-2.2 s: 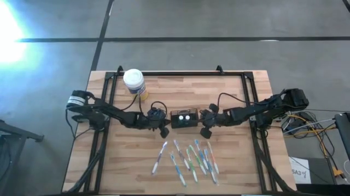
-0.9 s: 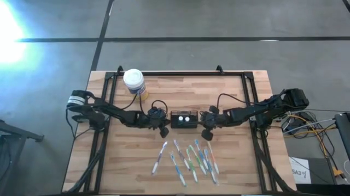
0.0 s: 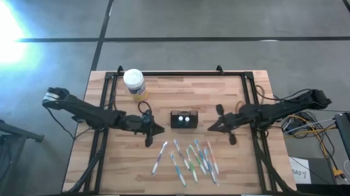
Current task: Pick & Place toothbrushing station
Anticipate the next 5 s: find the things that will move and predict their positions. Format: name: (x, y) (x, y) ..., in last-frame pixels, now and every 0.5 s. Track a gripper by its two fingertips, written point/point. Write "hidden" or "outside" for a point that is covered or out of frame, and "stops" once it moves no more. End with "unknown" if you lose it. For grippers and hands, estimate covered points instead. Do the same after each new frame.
purple and white toothbrush: (159, 158) (159, 158) (159, 158) (159, 158) (159, 157) (159, 153) (156, 140) (168, 121) (171, 111) (175, 110) (177, 111)
robot's left gripper: (164, 129)/(165, 131) (157, 138)/(157, 139) (162, 154)/(162, 154) (161, 149)/(164, 154) (162, 144)/(166, 150) (162, 147)/(163, 147) (165, 139)/(165, 139) (173, 116)/(173, 116) (171, 103)/(171, 103) (178, 103)/(178, 103) (180, 107)/(180, 107)
robot's right gripper: (209, 130)/(209, 130) (221, 122)/(221, 122) (227, 121)/(227, 121) (229, 119)/(229, 119) (229, 119)/(229, 119) (229, 119)/(229, 118) (228, 118)/(228, 118) stops

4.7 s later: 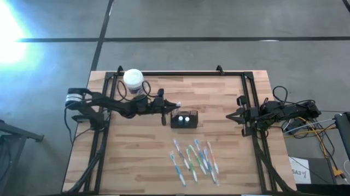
robot's left gripper: (179, 104)/(179, 104) (180, 107)/(180, 107) (180, 106)/(181, 110) (179, 103)/(179, 114) (171, 123)/(169, 134) (172, 136)/(173, 145) (174, 139)/(178, 147) (174, 137)/(177, 143) (174, 137)/(177, 143) (174, 138)/(177, 143) (179, 138)/(179, 139)

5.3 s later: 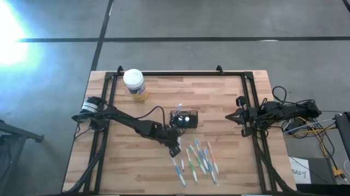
purple and white toothbrush: (181, 154) (182, 155) (183, 155) (184, 154) (184, 149) (185, 149) (185, 149) (187, 149) (187, 150) (185, 149) (182, 140)
green and white toothbrush: (192, 166) (192, 166) (192, 166) (192, 166) (192, 166) (192, 166) (191, 166) (191, 166) (190, 166) (190, 166) (186, 152)
robot's left gripper: (180, 144)/(180, 144) (179, 144)/(183, 148) (183, 142)/(186, 147) (179, 139)/(183, 145) (180, 137)/(183, 142) (182, 142)/(185, 147) (181, 145)/(185, 149) (185, 145)/(189, 149) (185, 146)/(188, 150) (185, 147)/(185, 147) (185, 138)/(185, 138)

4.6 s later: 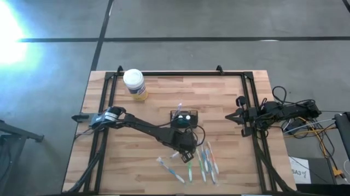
purple and white toothbrush: (184, 149) (182, 138) (177, 144) (172, 145) (171, 144) (171, 142) (173, 138) (176, 133) (178, 129) (177, 127) (176, 125)
green and white toothbrush: (190, 166) (185, 148) (184, 159) (181, 160) stops
robot's left gripper: (185, 147)/(186, 147) (183, 136)/(183, 136) (180, 142)/(180, 142) (174, 142)/(174, 142) (172, 139)/(173, 144) (169, 137)/(171, 143) (169, 138)/(170, 142) (173, 143)/(173, 144) (176, 125)/(176, 125) stops
robot's right gripper: (225, 118)/(225, 118) (225, 118)/(225, 118) (225, 117)/(225, 117) (225, 117)/(225, 117) (225, 117)/(225, 117) (225, 117)/(225, 117) (225, 117)/(225, 117) (225, 117)/(225, 117) (225, 119)/(225, 119) (207, 122)/(206, 114) (186, 123)/(185, 113)

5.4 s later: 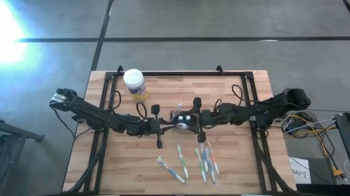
purple and white toothbrush: (177, 126) (177, 126) (177, 125) (177, 125) (176, 126) (175, 126) (171, 121) (167, 112) (171, 112) (174, 113) (176, 112)
robot's left gripper: (177, 123)/(177, 123) (177, 123)/(177, 124) (177, 123)/(177, 127) (181, 120)/(182, 126) (181, 122)/(182, 123) (180, 124)/(180, 125) (175, 115)/(175, 116) (175, 107)/(175, 108) (181, 105)/(181, 105) (179, 106)/(180, 106) (180, 108)/(180, 109)
robot's right gripper: (180, 126)/(179, 116) (176, 123)/(176, 122) (176, 124)/(176, 124) (176, 124)/(176, 124) (176, 124)/(176, 122) (189, 120)/(188, 109) (204, 128)/(202, 119) (213, 122)/(213, 122) (219, 120)/(219, 120) stops

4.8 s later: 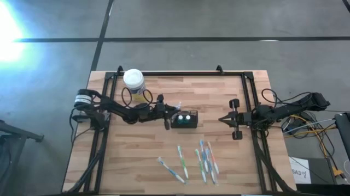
robot's left gripper: (180, 107)/(180, 108) (179, 107)/(181, 111) (178, 103)/(180, 112) (175, 97)/(177, 106) (186, 87)/(187, 88) (194, 89)/(194, 90) (186, 94)/(186, 94) (187, 89)/(187, 90) (185, 91)/(187, 98) (185, 93)/(188, 101) (186, 94)/(187, 100)

